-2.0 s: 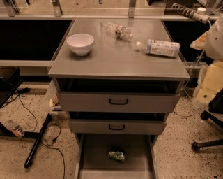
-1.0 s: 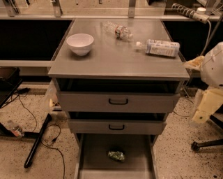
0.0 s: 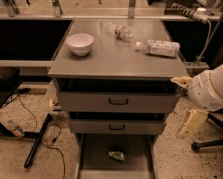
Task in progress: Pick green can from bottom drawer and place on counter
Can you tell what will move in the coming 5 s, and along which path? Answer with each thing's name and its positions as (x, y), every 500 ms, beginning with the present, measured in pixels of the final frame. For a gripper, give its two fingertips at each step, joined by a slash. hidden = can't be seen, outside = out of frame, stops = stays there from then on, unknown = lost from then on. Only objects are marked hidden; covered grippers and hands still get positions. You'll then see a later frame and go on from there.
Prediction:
robot gripper with yellow fingers: (171, 80)/(178, 136) (167, 94)/(171, 147) (163, 109)/(164, 157) (160, 120)/(157, 165) (157, 124)/(153, 167) (152, 127)/(147, 168) (145, 129)/(139, 166) (141, 130)/(136, 166) (139, 130)/(134, 165) (136, 132)/(133, 167) (133, 135)/(130, 169)

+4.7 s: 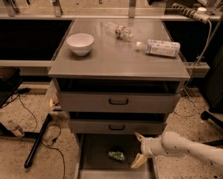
robot gripper with yellow fingers: (135, 133)/(132, 167) (132, 136)/(129, 170) (129, 139)/(127, 171) (127, 141)/(125, 172) (125, 142)/(123, 172) (123, 143)/(121, 171) (121, 143)/(118, 171) (120, 144)/(117, 169) (118, 149)/(116, 163) stops

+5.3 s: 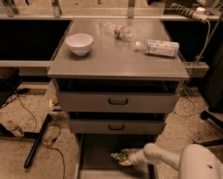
crushed green can: (119, 157) (124, 158) (128, 156) (133, 150) (138, 143) (140, 140) (142, 137) (145, 124) (147, 112) (148, 102) (148, 83)
robot gripper with yellow fingers: (121, 151)/(119, 163) (125, 151)/(123, 164) (130, 149)/(128, 164) (134, 144)/(133, 158) (140, 136)/(139, 152) (142, 133)/(141, 149) (144, 129)/(143, 146) (146, 117)/(145, 135) (148, 103)/(147, 122) (148, 93)/(147, 113) (148, 72)/(148, 94)

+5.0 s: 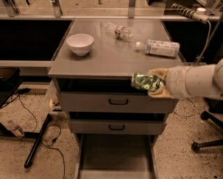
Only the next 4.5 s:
crushed green can: (148, 83) (149, 63) (149, 52) (147, 50) (142, 45) (137, 42) (135, 44) (133, 48) (132, 50) (132, 50)
robot gripper with yellow fingers: (148, 72)/(148, 94) (149, 52)/(151, 75) (147, 41)/(152, 63) (146, 38)/(149, 60) (142, 33)/(143, 54) (138, 31)/(138, 50) (136, 34)/(136, 51) (134, 38)/(134, 55) (133, 41)/(133, 57) (133, 41)/(133, 56)

